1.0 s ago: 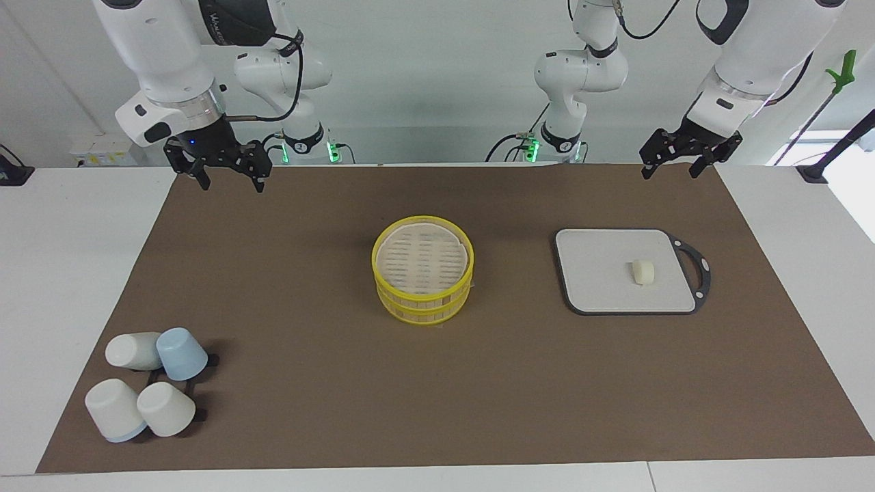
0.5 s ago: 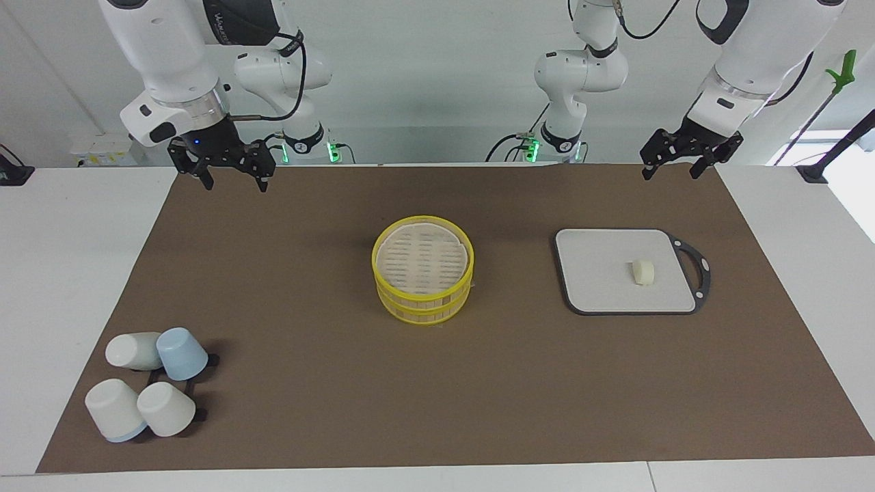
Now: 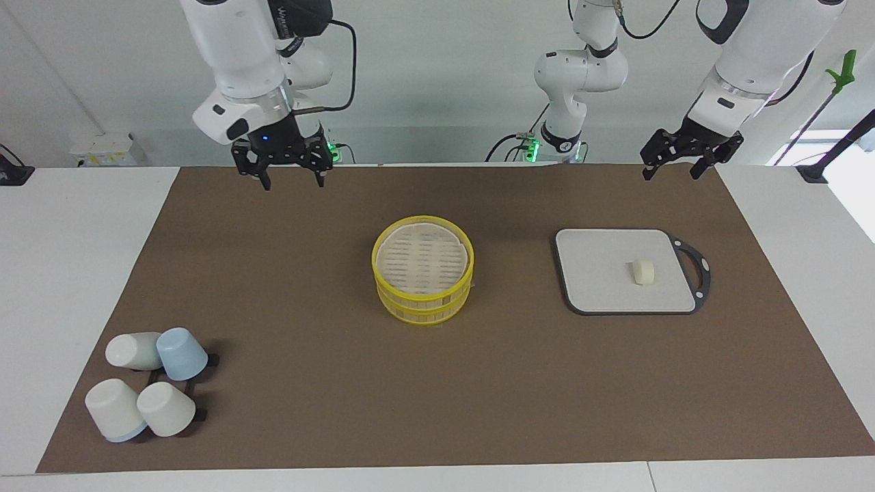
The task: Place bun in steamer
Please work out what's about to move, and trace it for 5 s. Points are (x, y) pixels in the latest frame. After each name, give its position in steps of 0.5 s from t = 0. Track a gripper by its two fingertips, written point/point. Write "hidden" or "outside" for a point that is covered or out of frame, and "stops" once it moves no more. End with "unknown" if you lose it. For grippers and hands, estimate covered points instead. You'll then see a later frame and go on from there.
yellow-rimmed steamer lid: (424, 258) (424, 258) (424, 258) (424, 258) (393, 255) (270, 249) (193, 258) (181, 259) (198, 263) (294, 262) (398, 255)
small white bun: (643, 272) (643, 272) (643, 272) (643, 272) (645, 269) (579, 265) (453, 266) (429, 273) (429, 274) (428, 273) hidden
robot's left gripper: (650, 177)/(694, 175) (650, 225)/(689, 225) (627, 266)/(662, 267) (627, 273)/(650, 274) (648, 266)/(655, 266) (557, 265)/(565, 263) (422, 263)/(431, 260) (422, 279)/(434, 276) (431, 273)/(465, 262) (573, 225)/(612, 214) (644, 177)/(686, 172)
robot's right gripper: (270, 187)/(319, 185) (430, 241)/(472, 241) (447, 259)/(486, 257) (451, 257)/(477, 255) (452, 254)/(456, 254) (320, 235)/(325, 235) (243, 243)/(248, 242) (242, 244)/(247, 242) (244, 244)/(248, 243) (359, 254)/(364, 253) (450, 256)/(454, 256)

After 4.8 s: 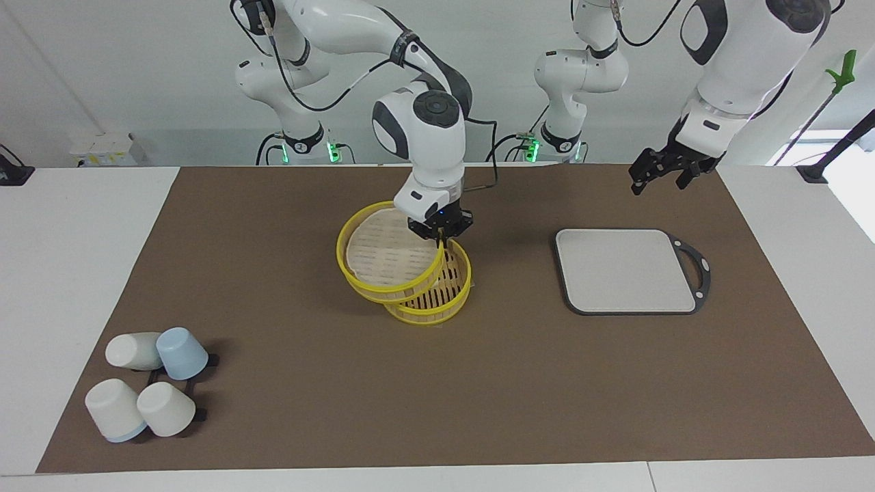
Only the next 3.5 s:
yellow-rimmed steamer lid: (391, 251) (408, 261) (420, 259) stops
robot's left gripper: (638, 191)/(680, 185) (646, 173)/(688, 168) (652, 180)/(695, 177) stops
robot's right gripper: (439, 247)/(443, 247) (457, 261)/(461, 261) (468, 263)/(472, 263) (470, 265)/(475, 265) (429, 260)/(465, 261) (263, 202)/(311, 210) (228, 182)/(276, 187) (217, 193)/(265, 197)

